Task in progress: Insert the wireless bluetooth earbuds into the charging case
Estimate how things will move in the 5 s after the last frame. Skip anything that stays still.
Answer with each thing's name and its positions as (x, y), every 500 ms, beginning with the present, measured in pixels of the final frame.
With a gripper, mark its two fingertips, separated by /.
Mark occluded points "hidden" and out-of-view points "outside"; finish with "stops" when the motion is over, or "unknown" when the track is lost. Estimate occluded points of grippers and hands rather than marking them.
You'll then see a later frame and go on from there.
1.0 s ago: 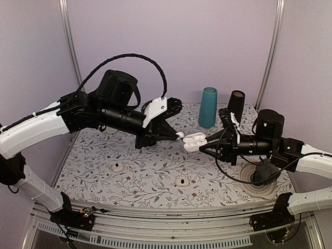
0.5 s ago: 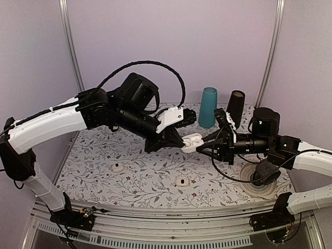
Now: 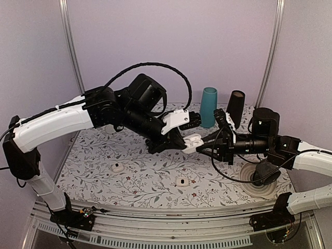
white earbud: (187, 145) (186, 141) (184, 136) hidden hidden hidden hidden hidden hidden hidden hidden
white oval charging case: (192, 144) (191, 139) (190, 134) (187, 132) (185, 133) (192, 143) (192, 164) (191, 171) stops
robot's left gripper: (185, 146)/(185, 149) (178, 138)/(179, 148) (159, 110)/(164, 117) (176, 118)/(180, 123) (179, 119)/(182, 127) (163, 115)/(169, 122) (161, 116)/(167, 121) (160, 117)/(166, 122) (154, 118)/(161, 123) (136, 119)/(149, 123) (107, 123)/(122, 121)
robot's right gripper: (197, 148)/(198, 143) (198, 143)/(198, 138) (198, 138)/(198, 133) (190, 138)/(190, 133) (189, 135)/(189, 132) (197, 143)/(199, 143) (195, 165)/(197, 165) (193, 168)/(200, 171) (197, 157)/(210, 160) (217, 131)/(233, 133) (249, 116)/(266, 120)

